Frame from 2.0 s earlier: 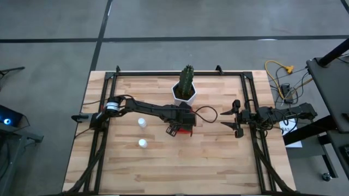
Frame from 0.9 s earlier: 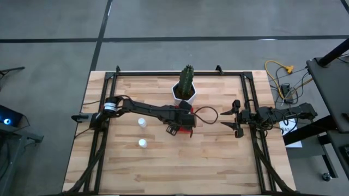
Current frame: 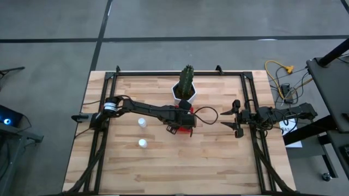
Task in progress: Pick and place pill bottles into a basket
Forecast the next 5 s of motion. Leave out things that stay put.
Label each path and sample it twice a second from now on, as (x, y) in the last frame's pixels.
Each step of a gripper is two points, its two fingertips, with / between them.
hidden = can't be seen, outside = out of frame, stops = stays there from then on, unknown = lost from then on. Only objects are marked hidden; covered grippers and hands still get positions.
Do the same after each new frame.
robot's left gripper: (185, 111)/(181, 118) (185, 112)/(181, 119) (182, 115)/(178, 123) (170, 119)/(166, 128) (157, 125)/(153, 134) (153, 136)/(149, 145) (151, 139)/(147, 148) (150, 140)/(147, 149) (147, 139)/(144, 148) (148, 141)/(145, 148) (153, 144)/(151, 149)

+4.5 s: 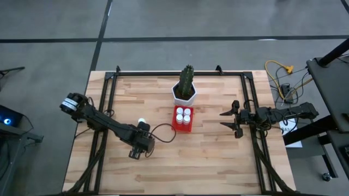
robot's left gripper: (148, 141)/(145, 148) (153, 144)/(151, 149) (163, 140)/(161, 146) (176, 131)/(174, 137) (182, 125)/(180, 130) (188, 123)/(186, 128) stops

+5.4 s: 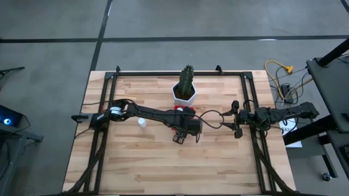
robot's left gripper: (190, 123)/(187, 130) (190, 122)/(188, 129) (186, 123)/(183, 130) (173, 124)/(170, 132) (159, 123)/(157, 131) (155, 121)/(152, 128) (152, 120)/(150, 127) (151, 120)/(149, 127) (148, 120)/(146, 127) stops

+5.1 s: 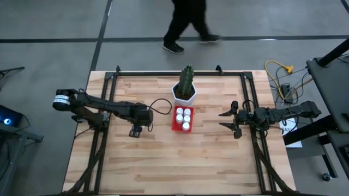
robot's left gripper: (146, 120)/(144, 127) (145, 121)/(144, 126) (152, 119)/(151, 125) (161, 121)/(160, 126) (171, 122)/(169, 127) (175, 122)/(172, 127) (181, 122)/(179, 128) stops

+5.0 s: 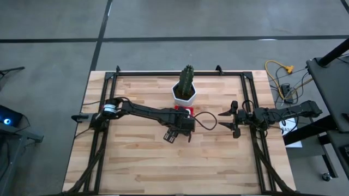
robot's left gripper: (181, 123)/(178, 129) (182, 122)/(178, 130) (183, 119)/(179, 128) (182, 116)/(179, 125) (166, 115)/(164, 124) (148, 107)/(148, 118) (133, 105)/(134, 115) (125, 105)/(126, 115) (127, 109)/(127, 117) (135, 119)/(135, 119) (137, 117)/(137, 117)

